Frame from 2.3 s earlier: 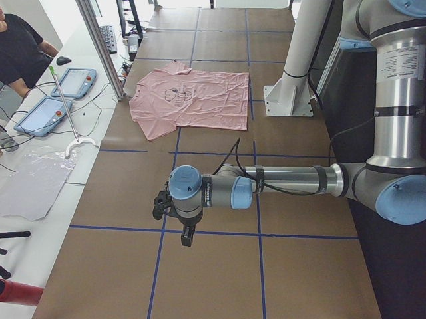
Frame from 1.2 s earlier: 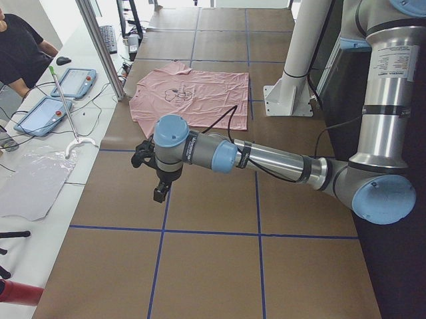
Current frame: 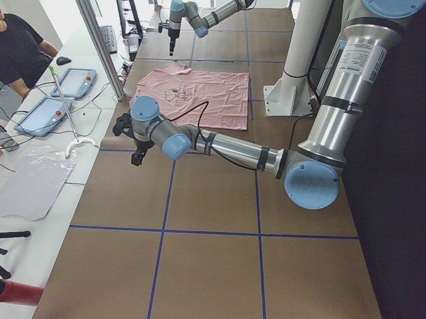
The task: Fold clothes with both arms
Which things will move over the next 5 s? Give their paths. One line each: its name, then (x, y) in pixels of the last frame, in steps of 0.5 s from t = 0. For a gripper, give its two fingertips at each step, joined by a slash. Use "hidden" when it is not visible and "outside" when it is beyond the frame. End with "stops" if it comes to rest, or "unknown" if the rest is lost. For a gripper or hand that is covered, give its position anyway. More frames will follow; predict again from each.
robot's left gripper: (140, 163)/(150, 145) (138, 160)/(148, 142) (138, 159)/(147, 141) (138, 159)/(148, 141) (138, 159)/(148, 142) (138, 159)/(148, 142) (138, 159)/(148, 141) (139, 158)/(148, 140) (148, 141)/(153, 125) (149, 137)/(152, 123) (148, 138)/(150, 127)
robot's right gripper: (172, 57)/(173, 50) (175, 63)/(176, 56) (176, 64)/(177, 57) (176, 63)/(176, 62) (171, 63)/(171, 63) (166, 72)/(166, 72) (163, 76)/(163, 75) (161, 77)/(161, 75) (163, 75)/(165, 69) (171, 67)/(174, 60) (173, 65)/(176, 58)

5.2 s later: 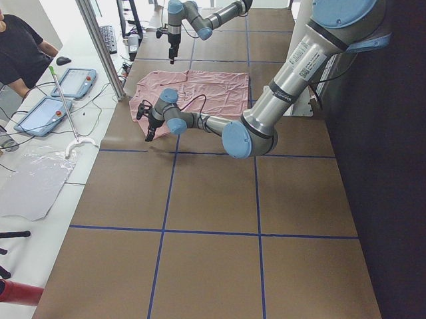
robot's left gripper: (147, 141)/(150, 130) (147, 144)/(150, 133) (148, 143)/(150, 135) (149, 136)/(149, 136) (151, 111)/(151, 110) (157, 102)/(157, 102) (162, 100)/(162, 100) (163, 99)/(162, 91) (177, 99)/(176, 86) (192, 110)/(193, 96) (199, 114)/(200, 100)
robot's right gripper: (173, 65)/(176, 58) (173, 64)/(176, 58) (173, 64)/(177, 58) (173, 64)/(177, 58) (174, 64)/(177, 58) (177, 63)/(180, 57) (178, 63)/(181, 56) (179, 63)/(182, 56) (194, 62)/(197, 56) (221, 64)/(224, 59) (243, 72)/(245, 66)

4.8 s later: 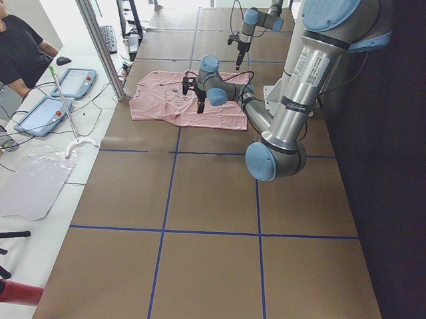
robot's left gripper: (198, 113)/(199, 99) (200, 113)/(200, 99) (200, 110)/(201, 96) (201, 108)/(202, 93) (201, 108)/(202, 93) (201, 107)/(202, 93) (201, 108)/(202, 94) (202, 108)/(203, 94) (216, 111)/(214, 98) (238, 123)/(233, 112) (249, 132)/(243, 121)
robot's right gripper: (237, 70)/(239, 64) (245, 74)/(247, 67) (246, 76)/(248, 69) (247, 78)/(249, 71) (248, 78)/(250, 71) (248, 77)/(249, 71) (248, 76)/(248, 74) (247, 75)/(247, 74) (244, 73)/(244, 73) stops

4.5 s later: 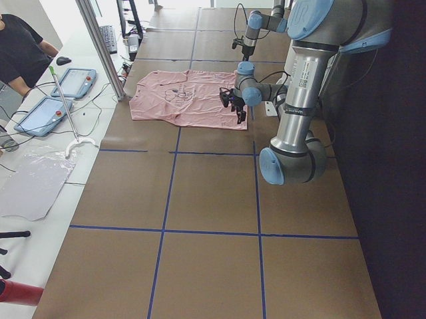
robot's left gripper: (239, 124)/(233, 112) (250, 132)/(243, 121) (252, 133)/(245, 123) (252, 134)/(246, 125) (249, 131)/(247, 128) (247, 129)/(246, 127) (246, 132)/(239, 122) (246, 134)/(239, 124) (245, 133)/(242, 128) (244, 130)/(244, 130) (245, 120)/(245, 120)

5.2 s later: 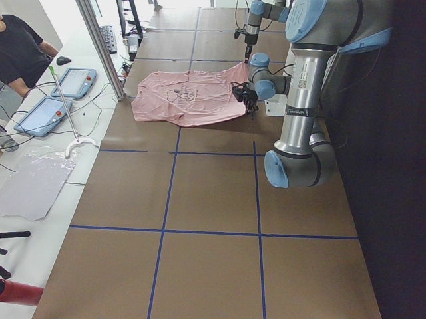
pink printed T-shirt: (192, 98) (195, 99) (199, 100) (202, 101) (196, 101) (193, 101) (191, 101) stops
robot's left gripper: (247, 114)/(247, 114) (264, 101)/(264, 101) (267, 100)/(267, 99) (235, 102)/(235, 101) (193, 109)/(192, 108) (170, 122)/(170, 122) (166, 122)/(166, 122) (166, 119)/(166, 119) (168, 122)/(167, 115) (170, 124)/(167, 111) (170, 122)/(168, 109)
robot's right gripper: (246, 63)/(247, 63) (262, 58)/(262, 58) (260, 53)/(260, 53) (229, 52)/(229, 52) (198, 57)/(198, 57) (180, 62)/(180, 61) (170, 64)/(170, 64) (171, 66)/(171, 66) (175, 69)/(175, 66) (185, 70)/(185, 65) (198, 73)/(201, 68)

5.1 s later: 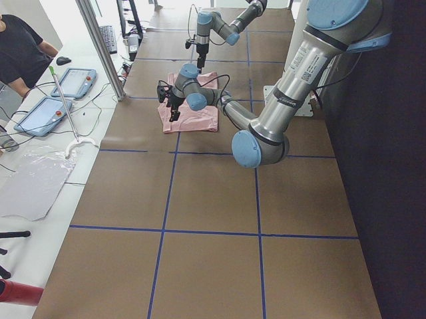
pink printed T-shirt: (190, 102) (190, 102) (190, 102) (190, 102) (193, 101) (195, 100) (202, 96) (219, 88) (229, 83) stops
robot's left gripper: (171, 122)/(168, 108) (177, 121)/(174, 108) (178, 122)/(175, 109) (179, 122)/(175, 109) (179, 122)/(175, 109) (179, 122)/(176, 109) (179, 121)/(176, 108) (180, 118)/(177, 105) (187, 113)/(184, 99) (221, 107)/(215, 95) (242, 112)/(235, 102)
robot's right gripper: (200, 74)/(202, 68) (209, 76)/(212, 69) (213, 79)/(215, 72) (212, 78)/(215, 71) (214, 76)/(215, 73) (216, 74)/(216, 74) (232, 71)/(232, 71) (254, 62)/(254, 62) (265, 60)/(265, 57) (253, 61)/(255, 52) (241, 60)/(243, 53)

